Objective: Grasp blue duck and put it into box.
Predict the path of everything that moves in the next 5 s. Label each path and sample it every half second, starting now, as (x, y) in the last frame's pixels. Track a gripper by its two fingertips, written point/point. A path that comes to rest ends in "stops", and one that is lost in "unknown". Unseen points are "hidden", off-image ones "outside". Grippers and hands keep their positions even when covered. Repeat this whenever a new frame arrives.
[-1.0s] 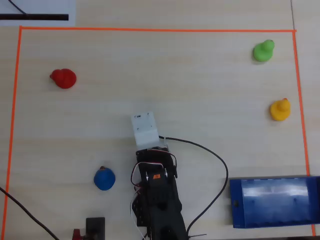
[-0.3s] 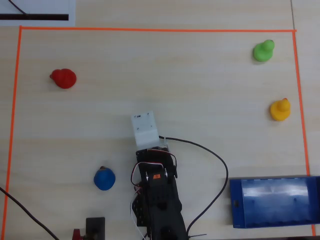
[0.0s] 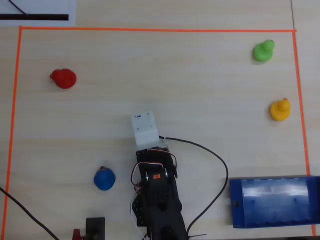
blue rubber duck: (105, 179) (105, 179) (105, 179) (105, 179) (105, 179) hidden hidden hidden hidden hidden (278, 140)
black robot gripper: (147, 156)/(155, 155) (147, 156)/(155, 155) (147, 156)/(155, 155) (144, 157)/(155, 156) (131, 161)/(148, 161) (110, 170)/(131, 169) (94, 177)/(117, 175) (99, 176)/(119, 174) (103, 175)/(122, 174) (167, 160)/(184, 163) (271, 135)/(286, 146)

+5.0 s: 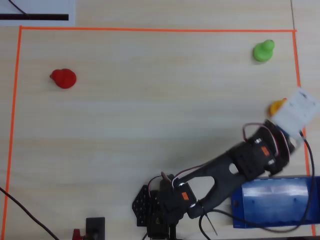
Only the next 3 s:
blue rubber duck: (278, 140) (279, 172) (279, 205) (279, 199) (278, 194) stops
black robot gripper: (271, 135)/(286, 146) (273, 167)/(285, 181) (275, 199)/(284, 216) (215, 174)/(224, 182) (154, 149)/(163, 148) (154, 157)/(163, 156) (154, 157)/(163, 156)

